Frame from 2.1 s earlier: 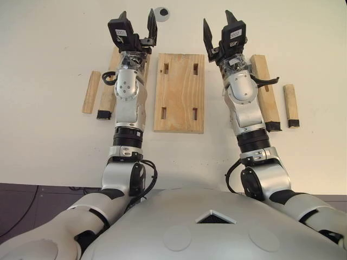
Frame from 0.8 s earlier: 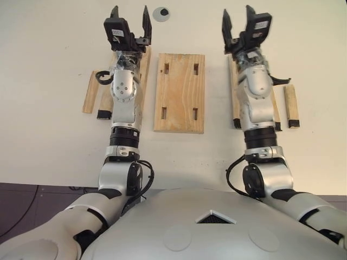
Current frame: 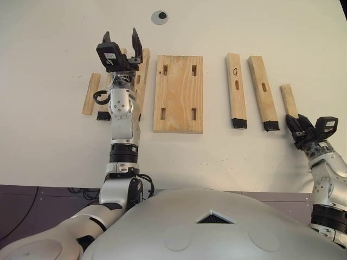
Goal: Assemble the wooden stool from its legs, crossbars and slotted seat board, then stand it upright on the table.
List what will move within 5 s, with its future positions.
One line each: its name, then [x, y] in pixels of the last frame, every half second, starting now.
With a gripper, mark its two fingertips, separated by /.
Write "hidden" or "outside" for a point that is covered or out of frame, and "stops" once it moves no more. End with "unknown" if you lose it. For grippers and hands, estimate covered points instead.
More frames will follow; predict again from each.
short crossbar with black tape: [290, 105] [259, 72] [215, 31] [185, 29] [102, 39] [88, 59] [95, 56] [98, 61] [94, 62] stops
left gripper: [107, 31]/[134, 28] [133, 16]/[164, 16] [157, 2]/[193, 2] [158, 4]/[173, 3] [82, 19]/[94, 15] [70, 44]/[80, 40] [77, 40]/[87, 36] [85, 48]/[95, 45] [89, 67]/[103, 65] [94, 86]/[111, 85] [98, 96]/[114, 95]
right gripper: [287, 114]/[299, 114] [258, 86]/[270, 80] [216, 50]/[228, 36] [212, 48]/[225, 33] [223, 58]/[240, 44] [223, 63]/[240, 49] [220, 67]/[236, 53] [218, 72]/[234, 58] [218, 76]/[233, 61] [217, 79]/[233, 65] [216, 80]/[231, 66]

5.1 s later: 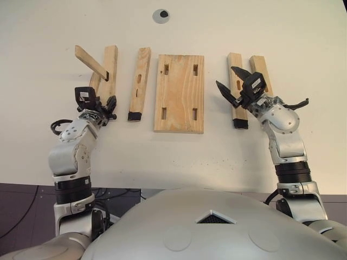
short crossbar with black tape: [92, 63] [95, 23] [170, 2] [169, 12] [171, 19] [170, 24] [179, 40] [183, 56] [183, 68] [192, 79] [196, 88]
wooden leg with taped end: [109, 82] [122, 41] [204, 25] [211, 32] [213, 38] [213, 42] [219, 48] [223, 56] [227, 66] [237, 80] [241, 89]
left gripper: [98, 97]/[114, 96] [111, 67]/[127, 65] [188, 55]/[198, 52] [193, 66]/[203, 65] [194, 72]/[204, 72] [193, 76]/[203, 76] [153, 58]/[162, 54] [122, 42]/[130, 35] [120, 42]/[128, 35] [121, 45]/[129, 39] [121, 48]/[130, 42]
right gripper: [216, 81]/[231, 67] [223, 54]/[236, 44] [220, 9]/[214, 20] [220, 17]/[213, 32] [209, 32]/[207, 41] [206, 39]/[206, 47] [208, 55]/[211, 55] [208, 72]/[214, 63] [208, 87]/[218, 72] [215, 100]/[227, 85] [218, 108]/[229, 93]

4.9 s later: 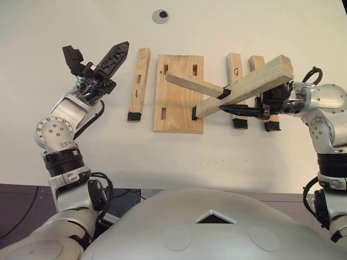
short crossbar with black tape: [197, 86] [189, 96] [178, 100] stops
wooden leg with taped end: [242, 88] [235, 93] [221, 93] stops
wooden leg marked 9: [237, 90] [237, 90] [237, 90] [237, 90] [237, 90] [238, 66] [223, 25] [206, 12] [196, 8] [148, 38] [117, 68]
left gripper: [121, 48]/[129, 42] [123, 51]/[131, 45] [123, 56]/[131, 51] [122, 55]/[130, 50] [122, 55]/[130, 50] [120, 44]/[129, 38] [151, 15]/[168, 12] [173, 0]/[192, 0] [164, 0]/[177, 0] [143, 31]/[151, 37] [131, 58]/[136, 69]
right gripper: [219, 107]/[230, 92] [216, 115]/[225, 100] [222, 132]/[222, 122] [227, 113]/[238, 101] [229, 99]/[249, 87] [233, 87]/[248, 78] [219, 46]/[233, 32] [205, 32]/[217, 12] [200, 28]/[209, 7] [233, 9]/[245, 1] [254, 1]/[270, 0]

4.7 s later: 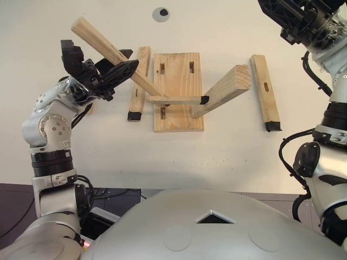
slotted wooden seat board: [177, 92] [177, 92] [178, 92] [179, 92] [180, 92] [182, 91] [183, 91] [186, 92] [194, 95] [200, 98] [198, 99]
short crossbar with black tape: [178, 100] [178, 100] [179, 99] [180, 98] [181, 98] [183, 96] [184, 95] [196, 92] [225, 86] [249, 81] [245, 77]
wooden leg with taped end: [221, 93] [221, 93] [222, 92] [223, 91] [224, 91] [225, 88] [227, 85] [235, 79] [254, 65] [269, 54] [258, 50]
wooden leg marked 9: [120, 61] [115, 72] [119, 80] [128, 85] [136, 87] [144, 86] [146, 85] [163, 89] [204, 99] [238, 106] [241, 99]
left gripper: [133, 51]/[139, 61] [129, 63]/[135, 74] [135, 72]/[139, 86] [147, 80]/[149, 99] [156, 84]/[157, 104] [162, 83]/[164, 103] [155, 90]/[159, 108] [155, 97]/[162, 117] [180, 97]/[188, 120] [192, 86]/[200, 112] [159, 55]/[166, 81]
right gripper: [256, 0]/[271, 0] [253, 1]/[269, 0] [249, 8]/[264, 4] [245, 19]/[257, 11] [241, 28]/[253, 18] [239, 34]/[250, 24] [242, 32]/[253, 20] [244, 44]/[256, 30] [240, 86]/[249, 69] [235, 123]/[242, 105] [233, 132]/[240, 114]

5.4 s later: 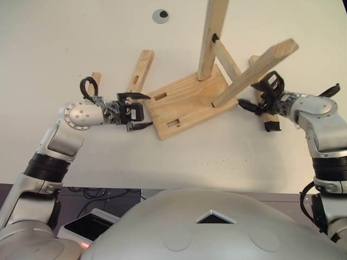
slotted wooden seat board: [191, 101] [188, 102] [189, 98] [194, 94] stops
short crossbar with black tape: [227, 60] [223, 54] [214, 41] [209, 32] stops
short plain wooden crossbar: [91, 92] [91, 92] [91, 92] [91, 92] [91, 92] [92, 93] hidden hidden [193, 2] [195, 4] [276, 34]
wooden leg with taped end: [211, 31] [202, 30] [187, 25] [178, 23] stops
wooden leg marked 9: [255, 72] [253, 62] [246, 41] [239, 29] stops
left gripper: [151, 97]/[153, 123] [146, 49]/[154, 81] [156, 68]/[160, 95] [161, 73]/[165, 100] [95, 63]/[116, 77] [83, 85]/[101, 90] [86, 56]/[103, 56] [105, 0]/[125, 1] [179, 0]/[203, 7] [184, 0]/[205, 14] [123, 6]/[145, 11]
right gripper: [237, 101]/[250, 84] [231, 112]/[241, 91] [212, 115]/[222, 97] [220, 94]/[233, 76] [229, 87]/[245, 71] [230, 92]/[246, 77] [234, 55]/[248, 46] [238, 1]/[249, 0] [224, 0]/[239, 0] [227, 0]/[241, 0] [288, 19]/[299, 21]

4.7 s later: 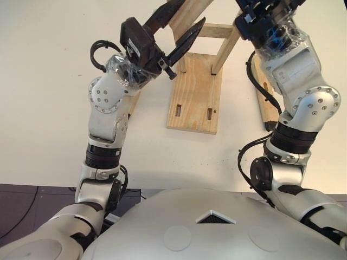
short plain wooden crossbar: [196, 5] [300, 49] [288, 71] [281, 74] [279, 76] [283, 78] [309, 54] [332, 16] [314, 12] [297, 8] [265, 14]
wooden leg with taped end: [266, 93] [266, 93] [265, 93] [263, 94] [262, 95] [265, 93] [283, 66] [298, 30] [275, 30] [252, 31] [214, 36]
left gripper: [185, 0]/[205, 17] [103, 11]/[125, 12] [105, 21]/[125, 22] [105, 23]/[126, 24] [104, 27]/[124, 28] [104, 30]/[124, 30] [116, 31]/[135, 32] [149, 28]/[168, 30] [187, 21]/[210, 24] [226, 14]/[252, 19] [219, 21]/[239, 31]
right gripper: [228, 0]/[241, 0] [304, 31]/[314, 33] [289, 56]/[297, 56] [278, 64]/[287, 63] [267, 85]/[280, 82] [262, 100]/[278, 96] [273, 85]/[293, 83] [285, 57]/[303, 57] [268, 66]/[278, 60] [251, 76]/[252, 63] [246, 78]/[248, 60]

